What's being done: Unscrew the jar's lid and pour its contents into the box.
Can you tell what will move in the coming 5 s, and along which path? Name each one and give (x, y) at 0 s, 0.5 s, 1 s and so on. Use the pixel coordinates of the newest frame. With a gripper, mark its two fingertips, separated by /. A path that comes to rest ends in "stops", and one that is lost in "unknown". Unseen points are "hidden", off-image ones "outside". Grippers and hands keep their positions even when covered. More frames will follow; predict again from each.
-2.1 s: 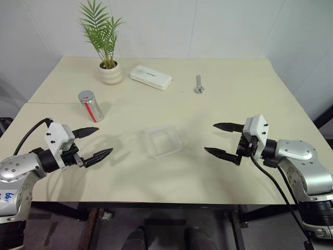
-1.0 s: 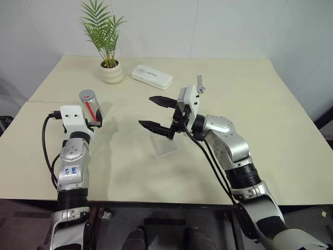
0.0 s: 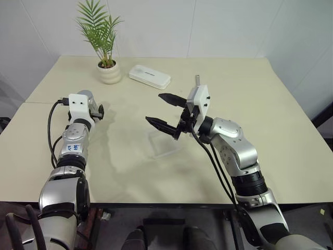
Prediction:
silver jar with red stripe: (92, 108) (94, 107) (108, 106) (128, 127) (133, 129) (135, 131) (142, 136) (142, 138) (138, 133) (141, 131) (142, 131)
gray lid with red mark: (86, 96) (90, 95) (102, 93) (124, 112) (129, 115) (131, 116) (139, 121) (141, 123) (134, 117) (137, 115) (138, 115)
left gripper: (77, 103)/(101, 104) (83, 102)/(99, 103) (103, 99)/(115, 107) (125, 120)/(134, 129) (130, 123)/(139, 133) (133, 124)/(142, 134) (140, 127)/(147, 141) (140, 129)/(148, 143) (135, 124)/(144, 137) (138, 122)/(147, 135) (139, 122)/(148, 134)
right gripper: (158, 95)/(145, 117) (161, 99)/(149, 121) (166, 100)/(152, 121) (142, 97)/(127, 118) (133, 104)/(121, 124) (128, 105)/(120, 121) (131, 111)/(131, 130) (138, 109)/(142, 131) (137, 98)/(136, 124) (125, 101)/(122, 128) (133, 97)/(129, 122)

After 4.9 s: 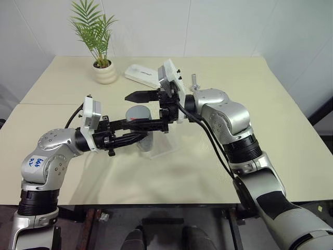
silver jar with red stripe: (142, 130) (142, 132) (142, 133) (143, 133) (142, 134) (142, 135) stops
gray lid with red mark: (138, 115) (138, 117) (139, 118) (139, 118) (139, 118) (138, 120) stops
left gripper: (139, 122)/(148, 134) (139, 124)/(148, 136) (139, 125)/(148, 137) (139, 125)/(148, 138) (139, 125)/(148, 138) (138, 127)/(148, 139) stops
right gripper: (124, 98)/(121, 125) (168, 90)/(164, 109) (141, 99)/(140, 124) (125, 105)/(123, 133) (134, 102)/(130, 127) (157, 93)/(153, 113) (132, 100)/(129, 125) (126, 103)/(124, 128) (134, 100)/(133, 124) (141, 96)/(141, 119) (136, 101)/(136, 122)

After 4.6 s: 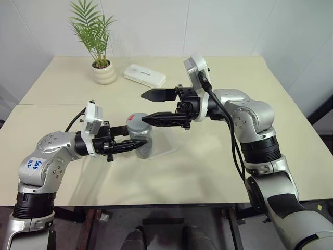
silver jar with red stripe: (142, 137) (141, 136) (141, 136) (139, 135) (134, 130) (136, 122) (134, 113) (135, 102) (144, 102) (122, 105) (79, 103)
gray lid with red mark: (139, 122) (138, 121) (138, 121) (157, 96) (215, 120) (219, 128) (221, 129) (221, 129) hidden hidden (221, 129)
left gripper: (139, 129)/(148, 141) (138, 129)/(148, 141) (138, 128)/(147, 140) (136, 127)/(145, 139) (131, 124)/(140, 134) (133, 115)/(141, 126) (134, 106)/(141, 118) (138, 103)/(143, 105) (147, 111)/(152, 103) (121, 110)/(130, 105) (69, 99)/(85, 101)
right gripper: (141, 96)/(141, 119) (135, 102)/(135, 123) (130, 109)/(130, 126) (152, 86)/(148, 97) (216, 112)/(206, 119) (216, 118)/(204, 130) (196, 120)/(188, 142) (197, 124)/(188, 144) (197, 123)/(186, 142) (197, 123)/(187, 142) (198, 123)/(190, 144)

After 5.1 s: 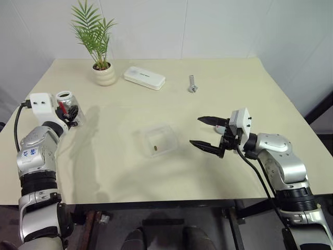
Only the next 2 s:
silver jar with red stripe: (71, 108) (68, 115) (65, 120) (61, 123) (58, 124)
left gripper: (60, 106)/(76, 105) (55, 118)/(76, 118) (47, 131)/(72, 131) (78, 133)/(94, 148) (96, 134)/(107, 158)
right gripper: (197, 119)/(189, 141) (192, 112)/(185, 136) (187, 107)/(182, 133) (204, 114)/(198, 137) (214, 118)/(207, 140)

